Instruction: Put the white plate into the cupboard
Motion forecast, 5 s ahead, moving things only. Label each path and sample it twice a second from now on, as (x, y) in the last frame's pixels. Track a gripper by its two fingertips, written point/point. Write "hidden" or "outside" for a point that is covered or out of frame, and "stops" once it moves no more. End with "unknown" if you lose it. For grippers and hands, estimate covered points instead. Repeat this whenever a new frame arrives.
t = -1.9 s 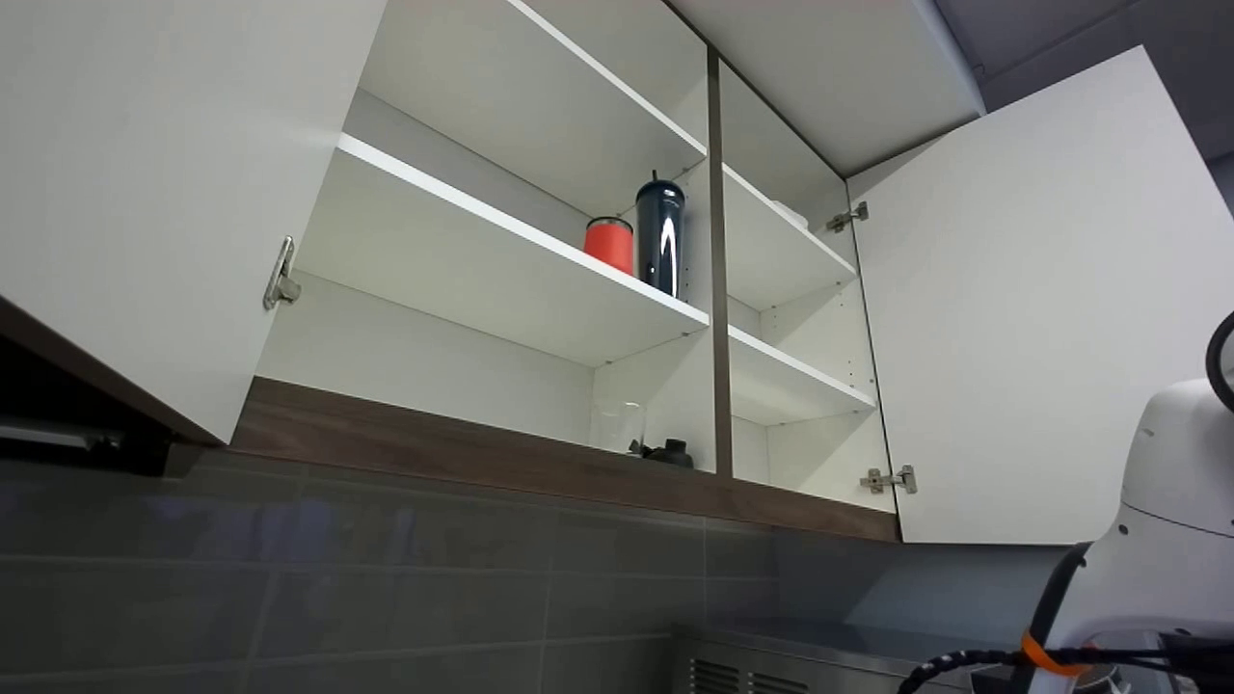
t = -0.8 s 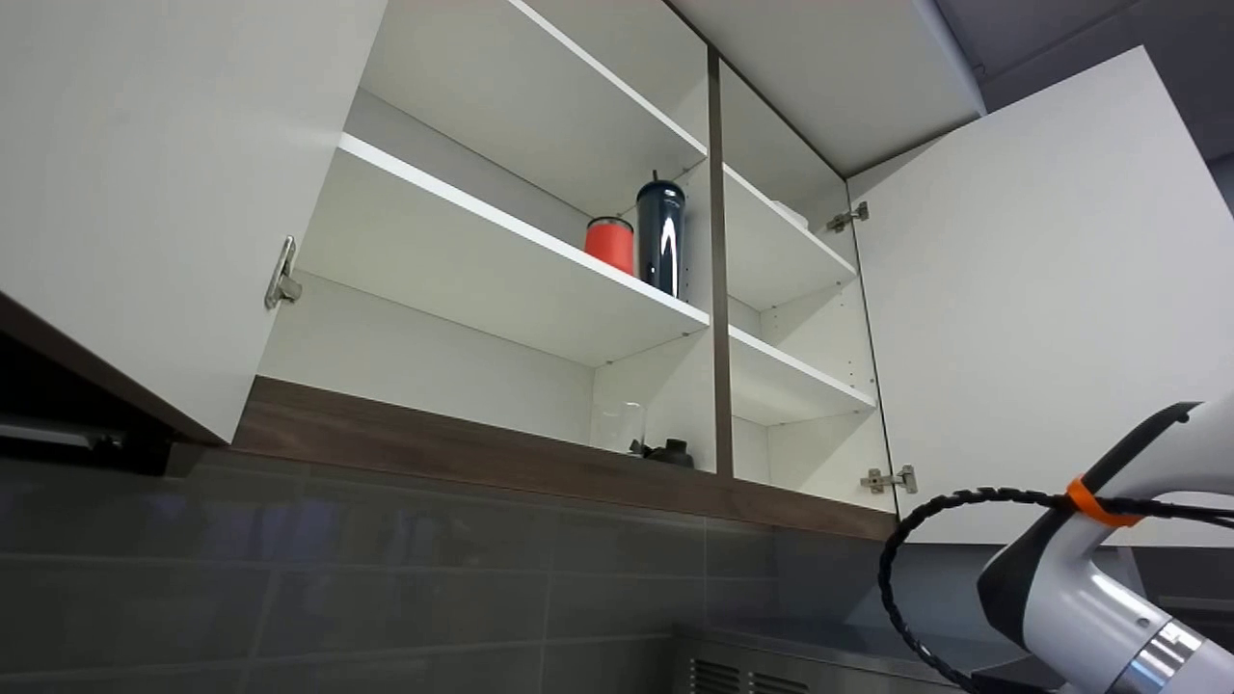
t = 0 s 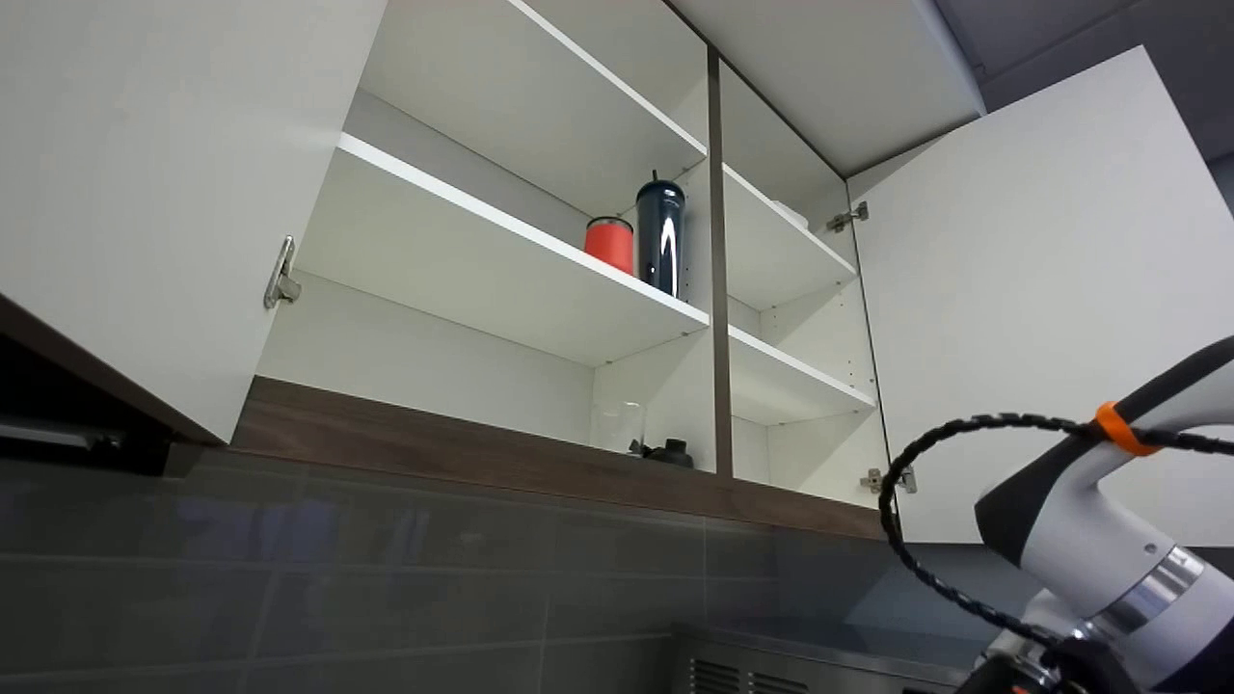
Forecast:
white plate: hidden (753, 579) (713, 449) (689, 404) (656, 357) (579, 354) (545, 361) (513, 379) (480, 382) (460, 392) (452, 402)
gripper: outside (860, 616)/(859, 612) (814, 499)/(813, 496) (812, 495)/(811, 492) (762, 401)/(761, 398) (679, 382)/(678, 379) (656, 386)/(655, 383) (601, 397)/(599, 395) (565, 397)/(564, 395) (537, 406)/(536, 404) (519, 409)/(518, 406)

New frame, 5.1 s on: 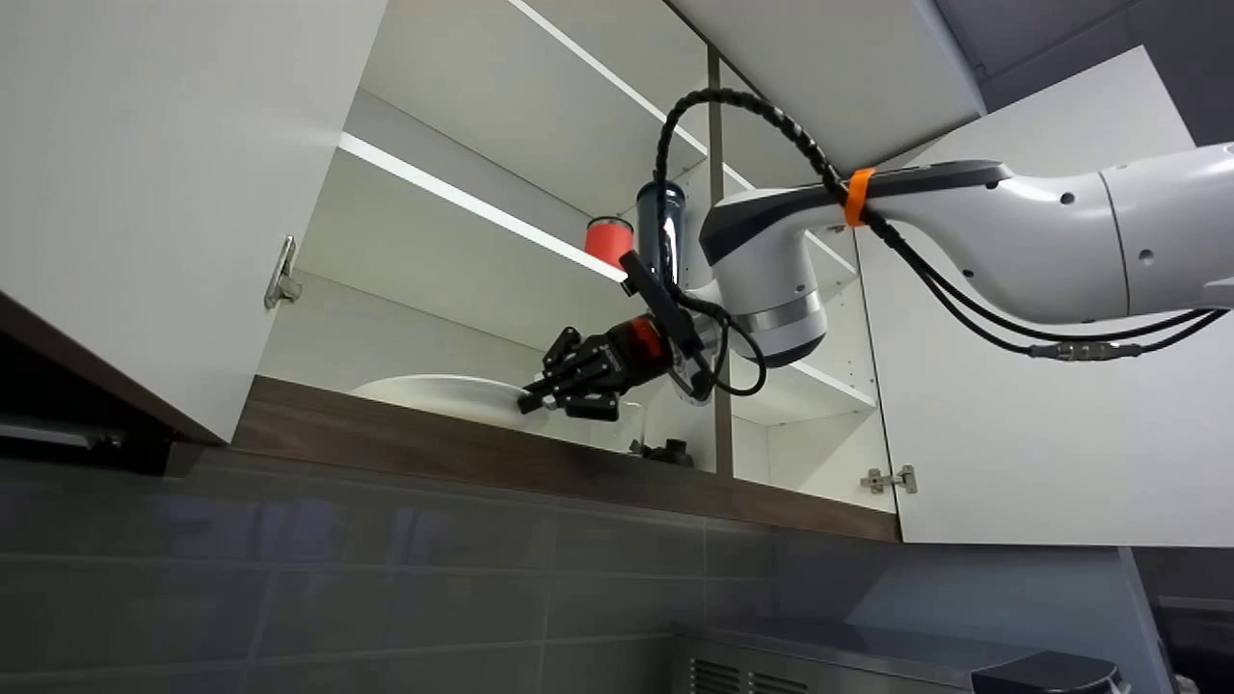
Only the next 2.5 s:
gripper: (519, 411)/(516, 405) (528, 423)/(510, 383) (565, 411)/(536, 354) (632, 404)/(592, 342) (703, 420)/(666, 352) (741, 424)/(718, 357)

